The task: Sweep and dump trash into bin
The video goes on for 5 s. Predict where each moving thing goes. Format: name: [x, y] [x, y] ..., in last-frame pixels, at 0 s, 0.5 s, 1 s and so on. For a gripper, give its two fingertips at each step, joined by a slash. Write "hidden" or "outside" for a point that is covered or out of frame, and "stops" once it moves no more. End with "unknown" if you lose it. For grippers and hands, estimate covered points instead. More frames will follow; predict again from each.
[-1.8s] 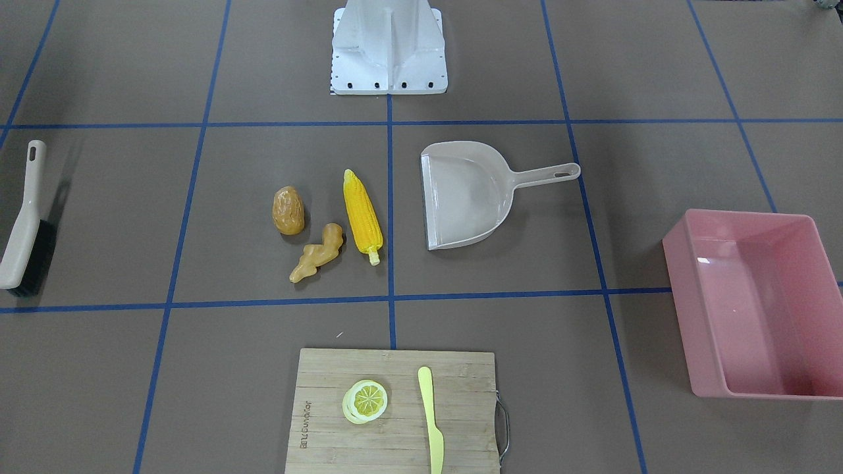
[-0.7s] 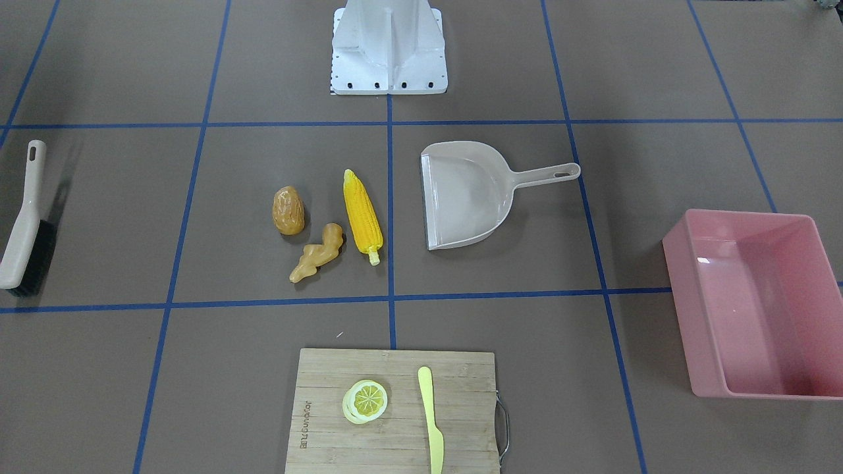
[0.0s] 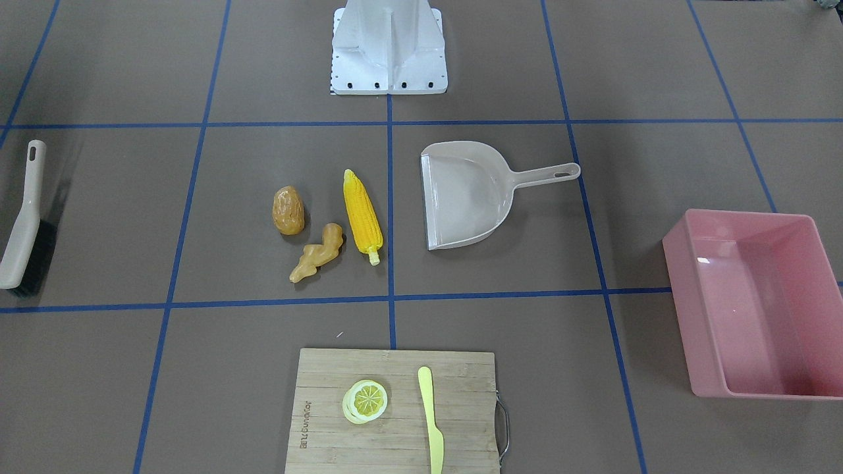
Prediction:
robot's left gripper: outside outside outside outside [813, 243]/[750, 209] [656, 235]/[614, 190] [551, 198]/[528, 156] [533, 173]/[518, 133] [546, 173]/[533, 136] [546, 187]/[534, 151] [543, 200]/[532, 165]
robot's right gripper: outside outside outside outside [34, 173]/outside [40, 163]/outside [47, 159]/outside [54, 160]/[3, 159] [61, 168]/[10, 168] [68, 181]/[18, 181] [68, 185]/[25, 185]

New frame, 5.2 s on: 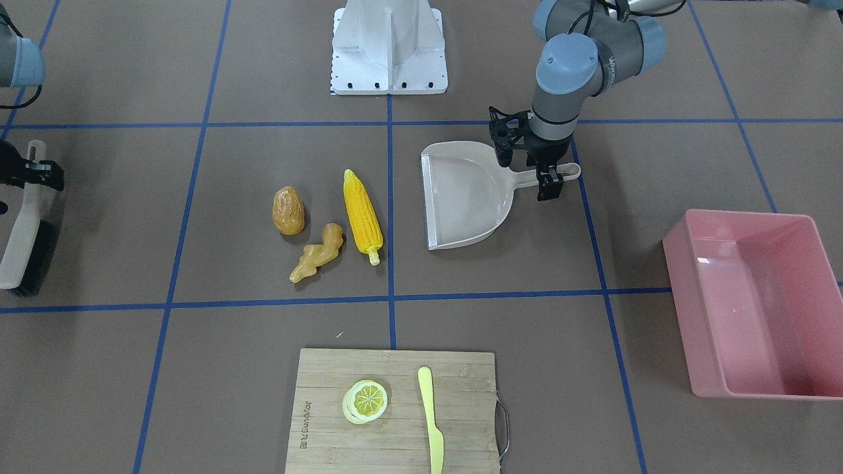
white brush with black bristles: [28, 234] [28, 234] [28, 234] [28, 234] [28, 234] [28, 236] [28, 239] [47, 241] [74, 244] [100, 246] [104, 236]
white dustpan: [476, 192] [488, 191] [500, 190] [504, 194] [488, 209] [472, 216] [455, 219] [445, 218] [437, 214] [430, 211] [429, 211]
robot's left gripper: [541, 201]/[530, 167] [541, 194]/[534, 170] [568, 191]/[565, 178] [577, 189]/[574, 175] [564, 204]/[560, 189] [548, 208]/[544, 193] [530, 212]/[527, 197] [511, 208]/[508, 194] [502, 207]/[499, 193] stops
robot's right gripper: [64, 185]/[32, 185] [60, 184]/[33, 184] [61, 184]/[35, 184] [61, 183]/[35, 184] [57, 183]/[35, 183] [52, 183]/[38, 183] [52, 186]/[37, 186] [77, 189]/[62, 189] [110, 191]/[95, 194] stops

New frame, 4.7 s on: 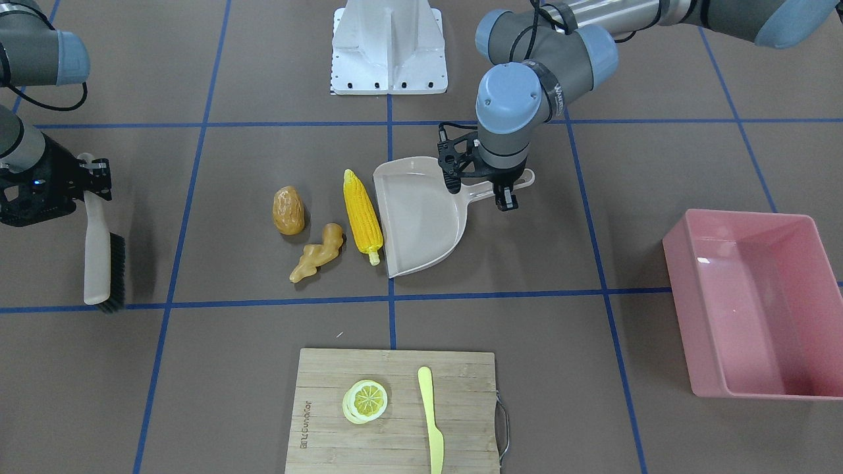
white brush with black bristles: [101, 246] [105, 232] [109, 217] [149, 216] [199, 218] [240, 217] [251, 210] [254, 202] [263, 195] [281, 191] [311, 192]
brown potato: [288, 211] [288, 211] [288, 211] [288, 211] [288, 211] [288, 211] [291, 210] [293, 209] [301, 207] [317, 204] [342, 205]
robot's right gripper: [111, 196]/[97, 200] [115, 190]/[102, 194] [122, 164]/[109, 169] [155, 155]/[143, 160] [201, 164]/[191, 170] [249, 167]/[239, 172] [257, 161]/[247, 165] [260, 149]/[249, 153] [267, 143]/[257, 147] [288, 140]/[278, 144] [318, 142]/[308, 146]

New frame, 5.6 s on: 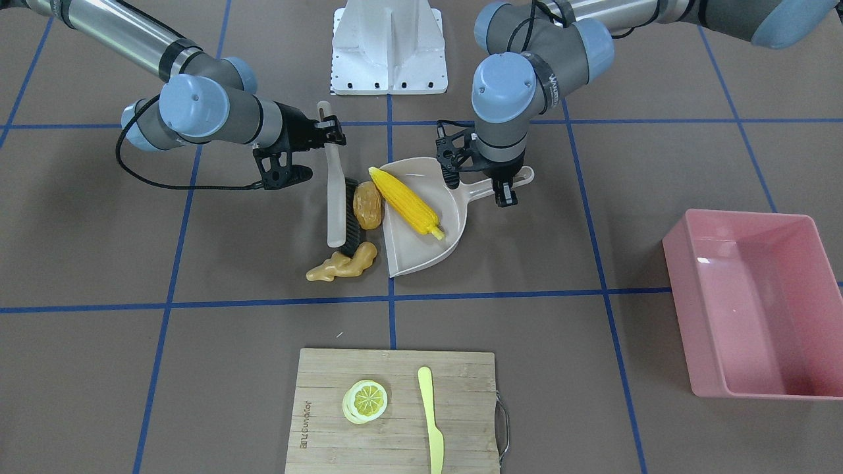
white brush with black bristles: [340, 190] [363, 181] [384, 175] [370, 184] [326, 207] [285, 233] [297, 232] [312, 228] [327, 225] [342, 222] [356, 219]
brown potato: [367, 205] [393, 211] [413, 222] [419, 229] [416, 233] [418, 233] [420, 236] stops
ginger root: [342, 263] [345, 263] [345, 263] [345, 263] [345, 263] [346, 263] [352, 265] [365, 265] [378, 265] [391, 265] [400, 266]
robot's right gripper: [347, 140]/[336, 143] [371, 131]/[360, 135] [394, 123]/[384, 127] [397, 124]/[386, 128] [338, 152]/[327, 155] [299, 180]/[289, 183] [309, 180]/[298, 183] [324, 174]/[313, 177] [340, 173]/[329, 176] [349, 171]/[338, 175] [363, 167]/[352, 171]

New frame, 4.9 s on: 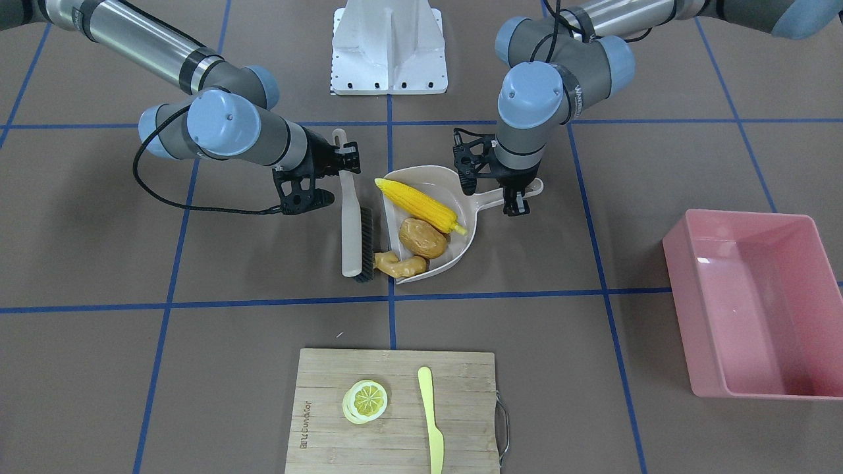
white brush with black bristles: [354, 220] [368, 211] [380, 204] [392, 196] [390, 190] [344, 208] [277, 227] [195, 246] [117, 245] [67, 238] [51, 242]
white dustpan: [440, 220] [440, 220] [441, 221] [441, 221] [439, 230] [439, 233] [456, 242] [490, 257] [586, 274] [739, 279] [840, 274]
yellow corn cob: [421, 205] [423, 205] [425, 204] [427, 203] [423, 212] [422, 215] [438, 222] [469, 234] [555, 250] [706, 262] [822, 262]
brown potato: [423, 238] [425, 237] [428, 234] [431, 230] [430, 240] [429, 244] [450, 254] [490, 269] [597, 285] [751, 291] [842, 287]
ginger root: [399, 266] [409, 264] [416, 260] [424, 257] [412, 266] [410, 270] [432, 282] [475, 302] [593, 324] hidden hidden
robot's left gripper: [506, 213]/[503, 200] [507, 213]/[504, 200] [508, 213]/[504, 200] [507, 214]/[503, 201] [505, 222]/[501, 209] [503, 227]/[499, 214] [509, 236]/[504, 223] [543, 245]/[536, 231] [628, 240]/[615, 226] [766, 229]/[747, 217] outside
robot's right gripper: [361, 168]/[350, 172] [373, 161]/[362, 165] [386, 153]/[375, 157] [399, 147]/[388, 150] [399, 139]/[387, 142] [368, 148]/[355, 150] [307, 178]/[294, 181] [222, 191]/[208, 194] [128, 190]/[113, 194] [72, 182]/[57, 184] [72, 188]/[56, 189]

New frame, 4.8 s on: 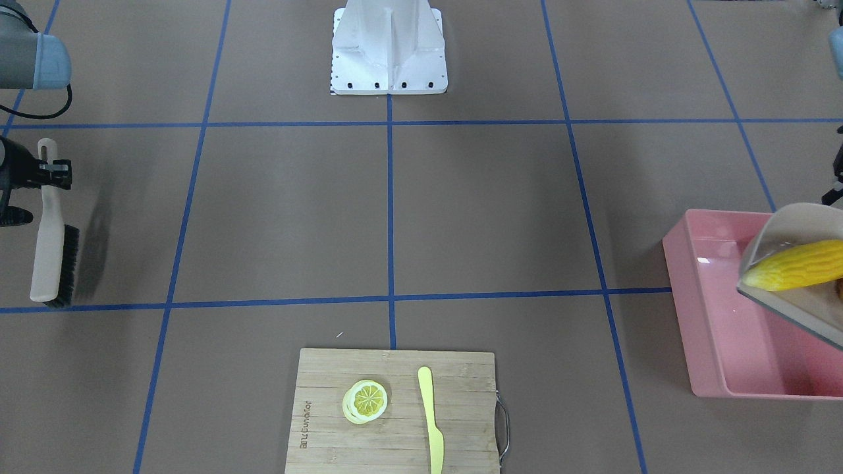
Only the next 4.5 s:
white brush with black bristles: [51, 238] [50, 248] [53, 250] [60, 247] [67, 243] [75, 239] stops
white dustpan: [838, 274] [842, 274] [842, 278] [842, 277] [842, 274] [842, 272] [842, 268] [842, 266] [838, 260] [830, 252]
yellow corn cob: [809, 265] [840, 257] [842, 261] [842, 261] [841, 259] [839, 257] [835, 253] [824, 250] [811, 242] [799, 231]
brown potato: [842, 287] hidden hidden hidden hidden hidden hidden hidden hidden [842, 263]
ginger root: hidden hidden hidden hidden hidden hidden hidden [842, 316] [804, 322] [739, 333]
robot's left gripper: [842, 221]/[822, 210] outside outside outside outside outside outside outside outside outside
robot's right gripper: [70, 184]/[54, 186] [76, 196]/[61, 196] [83, 200]/[68, 199] [90, 197]/[76, 197] [95, 196]/[79, 196] [109, 196]/[61, 196] [110, 197]/[60, 199] [40, 225]/outside outside outside

